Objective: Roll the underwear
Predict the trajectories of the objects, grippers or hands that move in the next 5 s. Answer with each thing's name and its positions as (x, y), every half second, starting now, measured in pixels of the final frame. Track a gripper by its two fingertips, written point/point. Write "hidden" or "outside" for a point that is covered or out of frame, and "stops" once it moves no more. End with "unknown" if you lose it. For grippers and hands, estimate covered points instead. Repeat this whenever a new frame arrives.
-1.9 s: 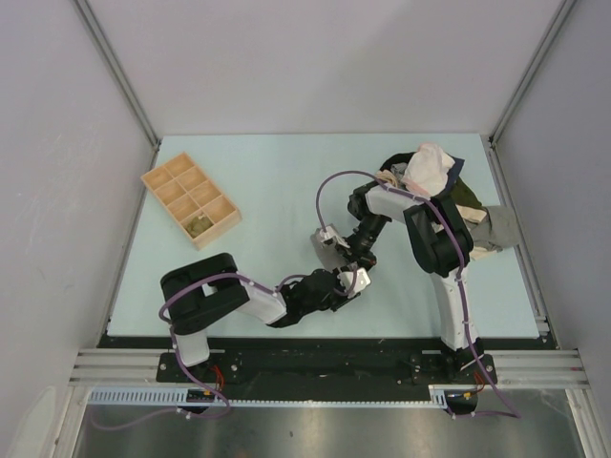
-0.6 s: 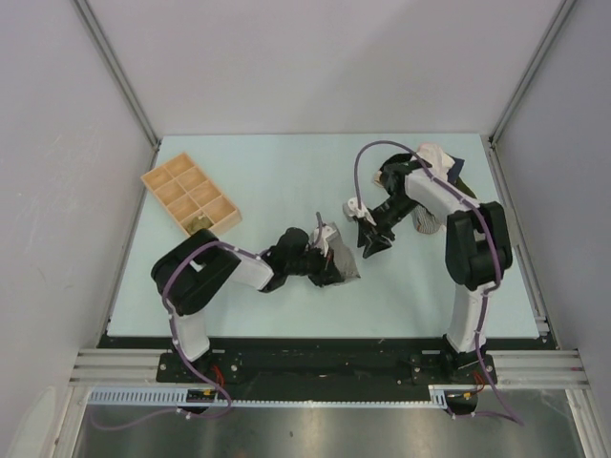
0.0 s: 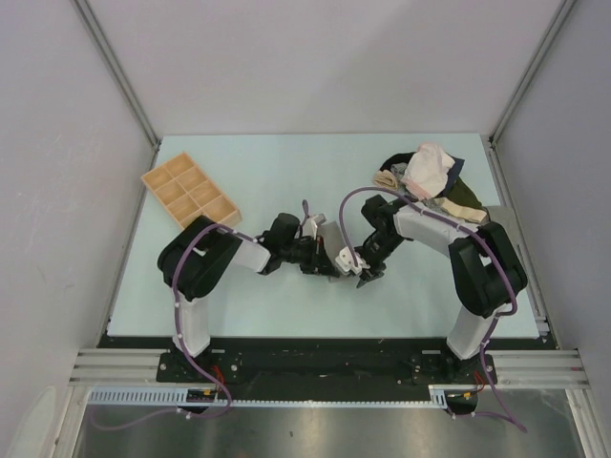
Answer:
grey underwear: (337, 253) (337, 252) (335, 251) (334, 253) (341, 263) (344, 266) (346, 264) (348, 259) (347, 259) (346, 259) (346, 264)
robot's left gripper: (338, 274)/(338, 274) (338, 273)/(338, 273) (336, 270)/(339, 269) (311, 261)/(323, 268) (333, 281)/(340, 306) (344, 284)/(348, 303) (349, 287)/(349, 287) (348, 281)/(348, 281) (345, 279)/(345, 279) (340, 277)/(342, 278) (327, 280)/(334, 296)
robot's right gripper: (357, 286)/(349, 277) (353, 278)/(346, 269) (350, 276)/(346, 272) (349, 275)/(349, 275) (355, 291)/(355, 290) (359, 291)/(358, 290) (361, 287)/(360, 286) (376, 266)/(372, 255) (362, 285)/(354, 272) (356, 278)/(355, 277) (357, 284)/(357, 284)

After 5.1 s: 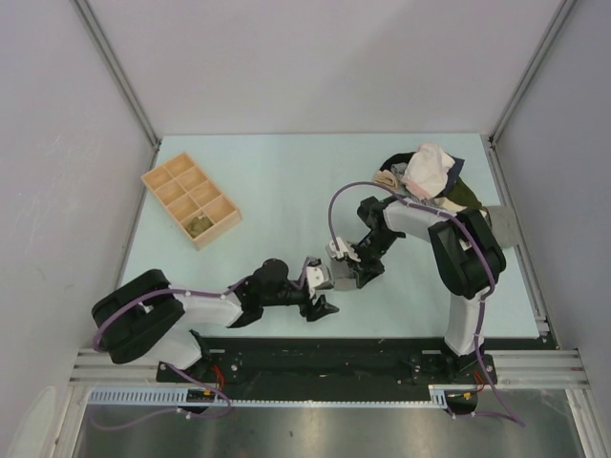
grey underwear: (347, 267) (352, 270) (355, 269) (357, 264) (357, 263) (355, 264) (357, 274) (363, 275) (364, 272) stops
robot's left gripper: (333, 287)/(339, 307) (344, 280)/(348, 299) (348, 287)/(348, 287) (350, 283)/(350, 283) (352, 283)/(352, 283) (342, 280)/(346, 284) (339, 276)/(344, 298) (352, 285)/(354, 300) (355, 286)/(355, 286) (355, 284)/(355, 284) (353, 281)/(355, 283)
robot's right gripper: (358, 286)/(358, 286) (363, 289)/(363, 289) (367, 286)/(365, 282) (381, 279)/(376, 266) (368, 290)/(360, 275) (362, 279)/(361, 278) (365, 290)/(364, 289) (366, 290)/(366, 289) (378, 271)/(377, 263) (375, 296)/(367, 280) (370, 285)/(366, 275)

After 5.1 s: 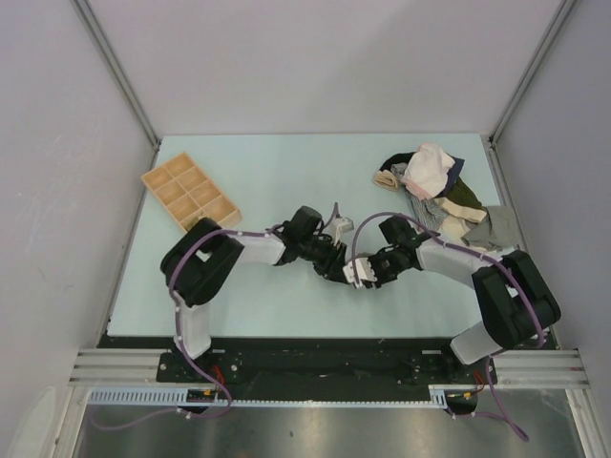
grey underwear: (363, 270) (362, 273) (367, 283) (370, 287) (373, 284) (373, 283) (373, 288) (373, 295) (368, 306) (360, 300) (357, 297)
robot's left gripper: (346, 276)/(350, 281) (334, 263)/(342, 287) (356, 276)/(360, 297) (365, 285)/(365, 285) (366, 285)/(366, 285) (365, 285)/(365, 285) (351, 276)/(361, 290) (336, 273)/(351, 289) (337, 271)/(347, 287) (357, 284)/(362, 303) (359, 291)/(366, 309)
robot's right gripper: (368, 281)/(366, 276) (369, 286)/(368, 283) (371, 292)/(370, 290) (376, 284)/(374, 278) (380, 271)/(381, 259) (380, 283)/(382, 274) (383, 286)/(383, 285) (384, 291)/(384, 290) (379, 300)/(378, 298) (370, 294)/(369, 292) (368, 291)/(367, 289)

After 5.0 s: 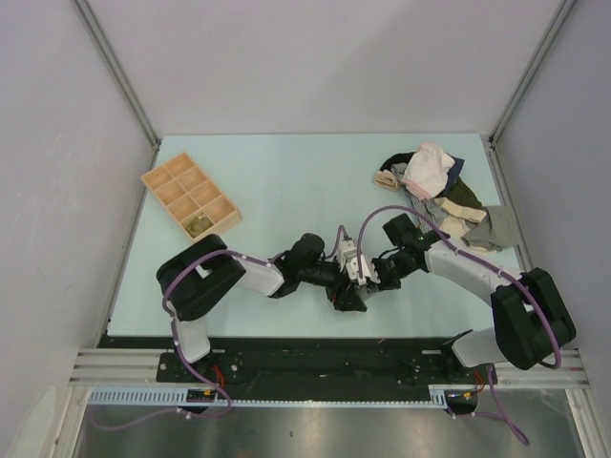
grey underwear: (357, 297) (355, 297) (300, 248) (202, 214) (191, 210) (188, 208) (185, 205) stops
robot's left gripper: (360, 291)/(367, 308) (362, 298)/(362, 298) (304, 251)/(304, 251) (206, 212)/(206, 212) (188, 209)/(188, 209) (188, 210)/(188, 210) (185, 208)/(194, 209) (169, 186)/(186, 188) (182, 195)/(186, 195) (177, 192)/(188, 192) (189, 184)/(220, 193)
robot's right gripper: (367, 291)/(367, 289) (368, 291)/(367, 288) (366, 258)/(366, 238) (367, 269)/(365, 251) (366, 273)/(364, 256) (366, 274)/(365, 258) (366, 274)/(365, 258) (367, 275)/(365, 259) (367, 274)/(366, 258) (369, 273)/(368, 257) (413, 194)/(437, 175)

